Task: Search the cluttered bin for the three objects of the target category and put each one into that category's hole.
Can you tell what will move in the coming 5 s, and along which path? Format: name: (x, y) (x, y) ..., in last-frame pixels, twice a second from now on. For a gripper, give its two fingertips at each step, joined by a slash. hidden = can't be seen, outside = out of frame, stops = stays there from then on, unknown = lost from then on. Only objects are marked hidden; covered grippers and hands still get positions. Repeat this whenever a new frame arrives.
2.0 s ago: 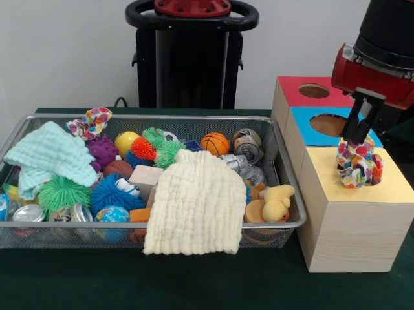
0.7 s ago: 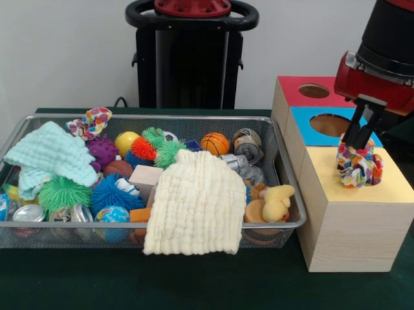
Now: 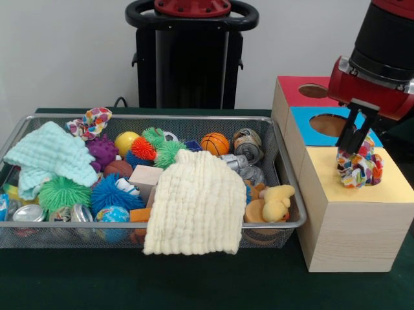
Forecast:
gripper: (341, 148)/(341, 148) (339, 151)/(339, 151) (343, 151)/(343, 151) (350, 151)/(350, 151) (353, 153)/(353, 153) (354, 160)/(354, 160) (348, 162)/(348, 162) (345, 162)/(345, 162) (343, 161)/(343, 161) (345, 161)/(345, 161) (347, 161)/(347, 161)

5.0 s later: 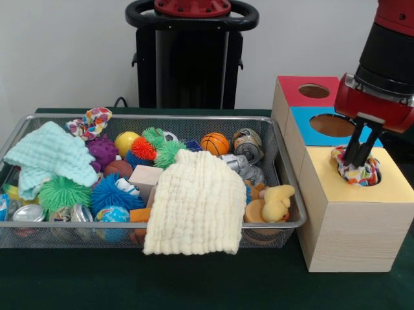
gripper: (347, 161)/(347, 161) (348, 162)/(348, 162) (345, 165)/(345, 165) (345, 167)/(345, 167) (345, 168)/(345, 168) (346, 169)/(346, 169) (347, 170)/(347, 170) (348, 172)/(348, 172) (345, 174)/(345, 174) (346, 176)/(346, 176) (342, 178)/(342, 178)

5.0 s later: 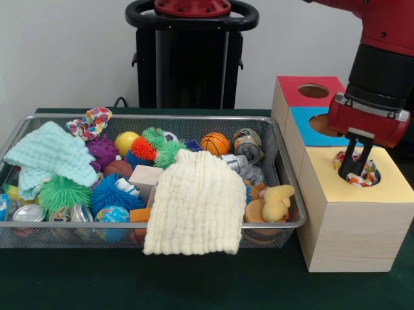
gripper: (342, 178)/(342, 178) (342, 181)/(342, 181) (337, 187)/(337, 187) (333, 194)/(333, 194) (333, 193)/(333, 193) (339, 193)/(339, 193) (339, 192)/(339, 192) (341, 191)/(341, 191) (338, 190)/(338, 190) (340, 190)/(340, 190) (337, 188)/(337, 188)

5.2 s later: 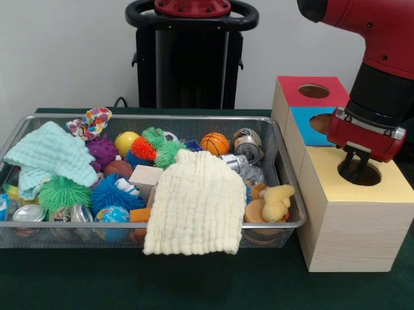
gripper: (338, 187)/(338, 187) (338, 185)/(338, 185) (341, 182)/(341, 182) (347, 177)/(347, 177) (353, 168)/(353, 168) (353, 158)/(353, 158) (355, 138)/(355, 138) (334, 116)/(334, 116) (307, 101)/(307, 101) (291, 90)/(291, 90) (281, 90)/(281, 90)

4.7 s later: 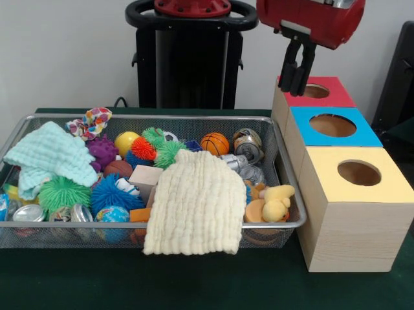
gripper: (286, 89)/(286, 89) (281, 92)/(281, 92) (270, 97)/(270, 97) (249, 104)/(249, 104) (238, 115)/(238, 115) (215, 125)/(215, 125) (200, 126)/(200, 126) (189, 124)/(189, 124) (171, 125)/(171, 125) (151, 121)/(151, 121) (134, 113)/(134, 113)

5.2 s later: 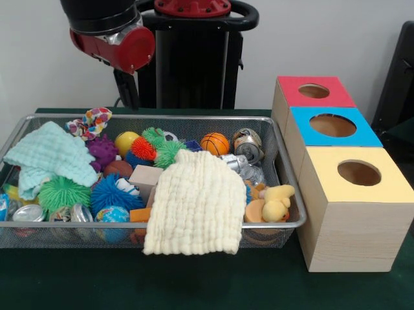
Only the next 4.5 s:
gripper: (128, 105)/(128, 105) (108, 87)/(108, 87) (85, 73)/(85, 73) (83, 73)/(83, 73) (91, 82)/(91, 82) (92, 81)/(92, 81) (93, 78)/(93, 78) (96, 77)/(96, 77) (93, 80)/(93, 80) (90, 87)/(90, 87)

